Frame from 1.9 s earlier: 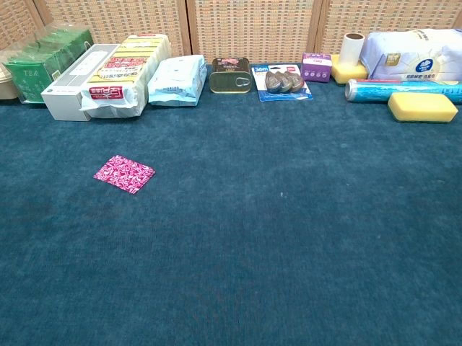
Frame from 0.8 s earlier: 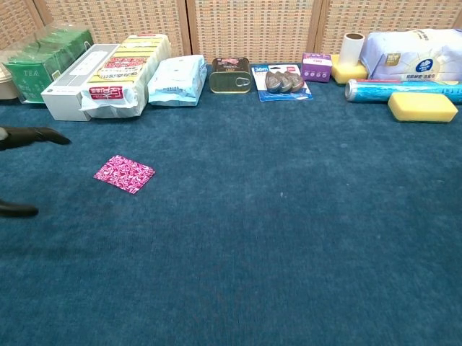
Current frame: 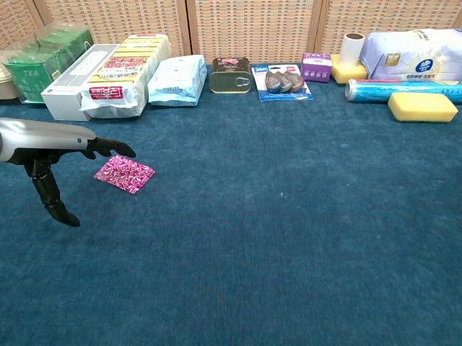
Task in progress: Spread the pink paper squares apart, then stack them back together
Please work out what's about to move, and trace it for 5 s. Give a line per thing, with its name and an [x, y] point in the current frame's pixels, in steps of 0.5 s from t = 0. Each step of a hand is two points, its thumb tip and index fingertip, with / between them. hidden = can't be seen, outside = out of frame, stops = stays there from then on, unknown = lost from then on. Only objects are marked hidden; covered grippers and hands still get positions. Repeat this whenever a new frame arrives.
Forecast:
pink patterned paper square: [124, 174] [124, 174] [130, 188] [144, 216] [150, 225] stops
pink patterned paper square: [124, 174] [124, 174] [125, 175] [123, 179] [123, 179] [123, 179] [123, 179] [95, 190] [75, 201] [65, 207] [65, 207]
five-fingered robot hand: [78, 224]/[134, 155] [91, 228]/[143, 164] [92, 253]/[151, 187] [90, 296]/[165, 220] [94, 278]/[171, 197] [85, 236]/[142, 167] [75, 244]/[131, 177] [30, 267]/[97, 195] [10, 246]/[79, 175] [38, 205]/[94, 138] [97, 173]/[132, 117]

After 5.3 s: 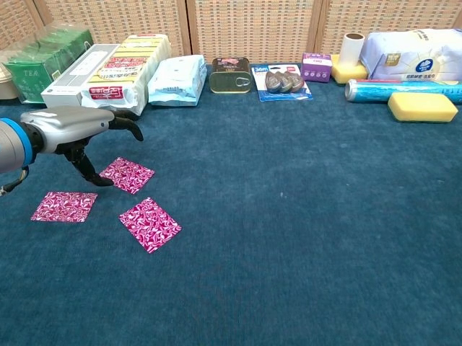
pink patterned paper square: [126, 175] [126, 175] [126, 175] [127, 174] [131, 178] [147, 204] [150, 214] [152, 222] stops
five-fingered robot hand: [111, 183]/[141, 139] [113, 189]/[143, 147] [114, 191]/[140, 154] [115, 188]/[138, 158] [119, 190]/[140, 162] [131, 218]/[160, 189] [135, 227]/[164, 199] [137, 235]/[167, 207] [137, 235]/[167, 208] [134, 230]/[167, 199] [114, 221]/[149, 183]

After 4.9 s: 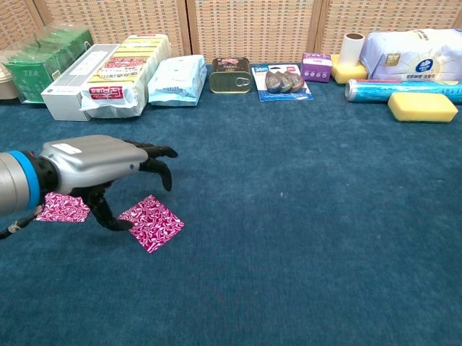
pink patterned paper square: [65, 207] [65, 207] [65, 207] [65, 207] [65, 207] [65, 207] [62, 206] [83, 198] [116, 199] [137, 205] [141, 211]
five-fingered robot hand: [131, 225]/[169, 190] [66, 210]/[94, 167] [66, 218]/[92, 173] [58, 225]/[82, 179] [56, 226]/[78, 181] [57, 225]/[79, 183] [58, 223]/[72, 192] [77, 215]/[96, 184] [105, 217]/[134, 189] [123, 222]/[154, 196] [128, 228]/[159, 202]

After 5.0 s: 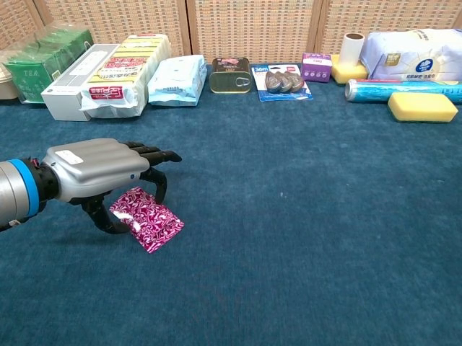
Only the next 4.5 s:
pink patterned paper square: [142, 211] [144, 210] [147, 211] [148, 216] [148, 216] [148, 216] [152, 217] [156, 218] stops
five-fingered robot hand: [128, 228]/[159, 203] [131, 227]/[161, 203] [127, 217]/[163, 186] [120, 205]/[162, 164] [119, 190]/[157, 146] [126, 190]/[162, 148] [134, 195]/[170, 151] [137, 191]/[174, 144] [80, 155]/[113, 101] [0, 115]/[27, 57]

